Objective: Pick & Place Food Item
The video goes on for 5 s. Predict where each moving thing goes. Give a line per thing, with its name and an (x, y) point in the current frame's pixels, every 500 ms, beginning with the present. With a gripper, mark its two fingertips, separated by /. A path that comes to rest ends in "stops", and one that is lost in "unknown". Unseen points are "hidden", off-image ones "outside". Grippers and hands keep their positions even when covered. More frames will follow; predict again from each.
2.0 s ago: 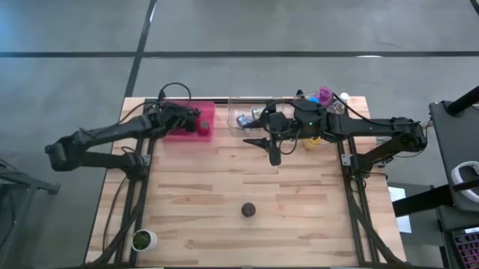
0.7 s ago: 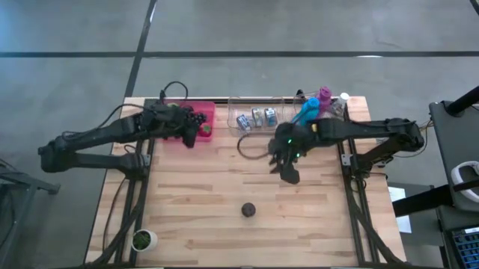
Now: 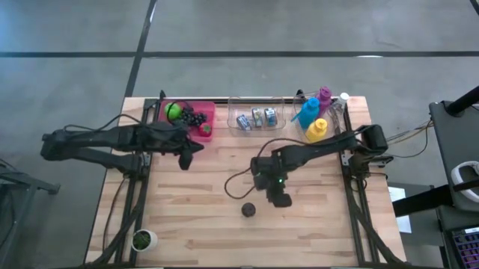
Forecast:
dark round fruit: (249, 210) (249, 210) (243, 207) (238, 204) (232, 201) stops
robot's left gripper: (203, 147)/(204, 148) (199, 138)/(199, 139) (199, 137)/(199, 138) (199, 137)/(199, 138) (198, 139)/(198, 140) (201, 141)/(202, 144) (214, 157)/(214, 163) (223, 176)/(222, 182) (226, 185)/(226, 191) (226, 180)/(226, 186) (230, 187)/(230, 193)
robot's right gripper: (270, 202)/(270, 202) (259, 216)/(259, 216) (252, 214)/(252, 214) (241, 201)/(241, 201) (236, 193)/(236, 193) (252, 175)/(252, 175) (267, 168)/(267, 168) (280, 166)/(280, 166) stops

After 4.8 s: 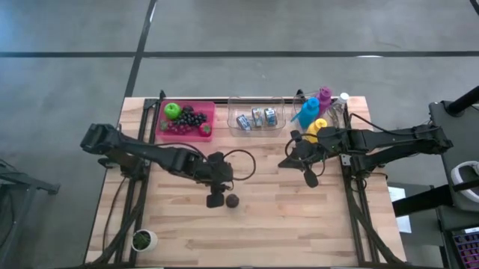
dark round fruit: (232, 201) (232, 201) (232, 201) (232, 201) (232, 201) (227, 183) (220, 158) hidden hidden hidden hidden
robot's left gripper: (229, 182)/(230, 188) (232, 190)/(231, 201) (234, 192)/(231, 212) (236, 193)/(232, 212) (235, 195)/(233, 206) (236, 188)/(235, 199) (215, 146)/(220, 155) (193, 121)/(202, 126) (188, 126)/(197, 128) (185, 125)/(198, 127) (185, 114)/(199, 116)

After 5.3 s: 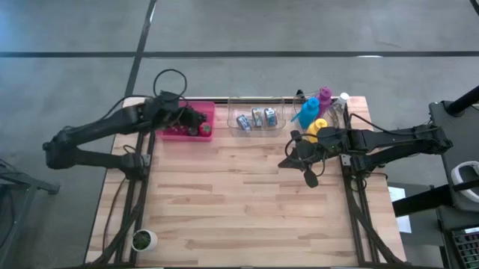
robot's left gripper: (189, 109)/(193, 110) (190, 128)/(190, 128) (185, 141)/(185, 141) (179, 145)/(179, 145) (179, 148)/(179, 149) (184, 152)/(184, 152) (188, 154)/(188, 154) stops
robot's right gripper: (279, 166)/(279, 166) (279, 166)/(279, 166) (279, 166)/(279, 166) (278, 166)/(278, 166) (293, 160)/(293, 160) (323, 155)/(323, 155) (336, 155)/(336, 155) (322, 160)/(322, 160) (306, 166)/(306, 166) stops

